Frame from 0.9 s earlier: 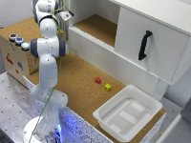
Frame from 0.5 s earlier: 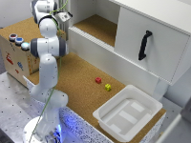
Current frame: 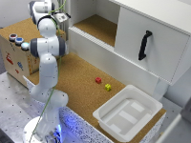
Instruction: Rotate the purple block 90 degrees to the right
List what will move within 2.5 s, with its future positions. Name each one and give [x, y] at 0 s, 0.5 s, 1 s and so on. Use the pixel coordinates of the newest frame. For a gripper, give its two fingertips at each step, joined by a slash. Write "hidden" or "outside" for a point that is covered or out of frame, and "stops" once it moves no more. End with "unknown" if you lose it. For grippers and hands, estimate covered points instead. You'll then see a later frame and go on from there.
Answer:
gripper: [51, 30]/[47, 33] [51, 31]/[48, 32] [51, 28]/[49, 29] [50, 27]/[47, 28] [49, 26]/[45, 26] [47, 27]/[44, 26]

